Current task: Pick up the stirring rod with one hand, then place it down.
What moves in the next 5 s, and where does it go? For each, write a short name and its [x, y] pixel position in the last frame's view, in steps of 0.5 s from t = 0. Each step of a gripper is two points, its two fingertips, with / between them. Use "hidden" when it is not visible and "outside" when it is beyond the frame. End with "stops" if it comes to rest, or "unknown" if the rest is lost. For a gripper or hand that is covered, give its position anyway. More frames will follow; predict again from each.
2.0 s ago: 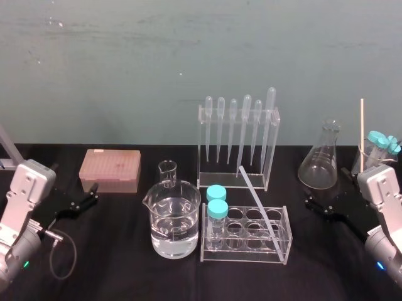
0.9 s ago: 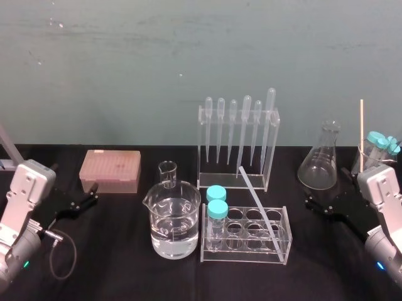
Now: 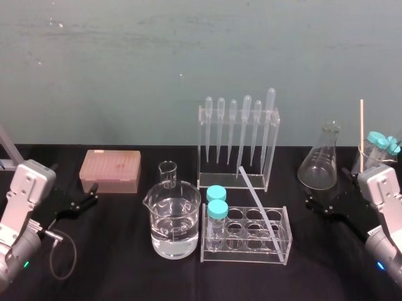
translucent white stirring rod: [261, 213] [261, 213] [261, 213] [261, 213] [261, 213] [261, 213] [262, 211] [264, 200] [268, 182] [281, 150] [286, 161]
robot's right gripper: [305, 188]/[339, 170] [298, 147]/[338, 128] [236, 165]/[270, 138] [231, 184]/[262, 164] [229, 191]/[258, 174] [230, 190]/[257, 174] [237, 186]/[250, 178] [245, 184]/[247, 182] [252, 153]/[255, 151] [280, 115]/[283, 113] [282, 131]/[285, 129]

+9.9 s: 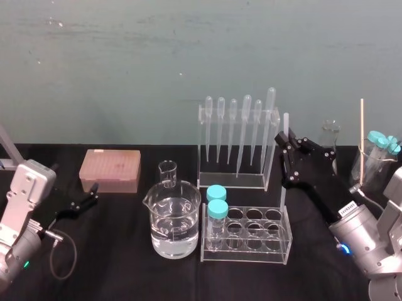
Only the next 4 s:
translucent white stirring rod: [284, 162] [277, 179] [269, 196] [263, 209] [262, 211] stops
robot's right gripper: [279, 132]/[282, 130] [269, 148]/[272, 146] [255, 165]/[257, 163] [248, 182]/[250, 180] [248, 183]/[250, 181] [241, 185]/[254, 175] [234, 190]/[260, 170] [254, 147]/[290, 126] [296, 190]/[331, 182]

